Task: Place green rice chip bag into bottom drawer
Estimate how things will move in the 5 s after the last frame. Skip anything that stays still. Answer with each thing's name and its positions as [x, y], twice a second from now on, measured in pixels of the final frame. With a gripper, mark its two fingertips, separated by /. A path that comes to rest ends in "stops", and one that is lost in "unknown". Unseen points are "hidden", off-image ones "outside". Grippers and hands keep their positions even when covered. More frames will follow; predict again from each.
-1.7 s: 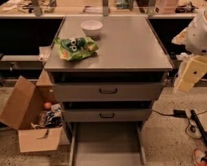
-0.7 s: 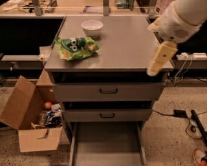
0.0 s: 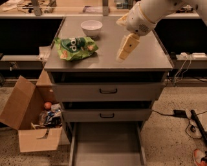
green rice chip bag: [75, 48] [75, 48] [75, 48] [75, 48] [75, 48] [75, 49] [73, 51] [72, 55] [75, 58] [78, 60] [85, 72]
robot gripper: [120, 61]/[117, 23] [116, 61]/[112, 23] [105, 59]/[102, 23] [94, 58]/[90, 24] [85, 60]/[81, 29] [80, 61]/[76, 33] [75, 59]/[73, 38] [73, 57]/[72, 45] [77, 59]/[77, 48] [81, 61]/[82, 50] [86, 73]/[88, 62]

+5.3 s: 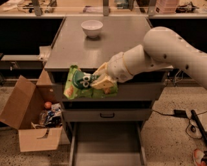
green rice chip bag: [91, 84] [94, 98] [97, 111] [102, 131] [105, 150] [105, 150] [108, 148] [113, 147] [119, 146] [118, 148] [117, 149]
robot gripper: [91, 85]/[93, 75] [94, 98]/[96, 88] [97, 111]/[99, 101] [102, 131]/[104, 123] [105, 150]/[107, 143] [105, 151]/[107, 143] [108, 149]/[110, 142] [113, 147]/[115, 141] [118, 145]/[120, 141] [117, 147]/[119, 142] [116, 148]/[118, 144]

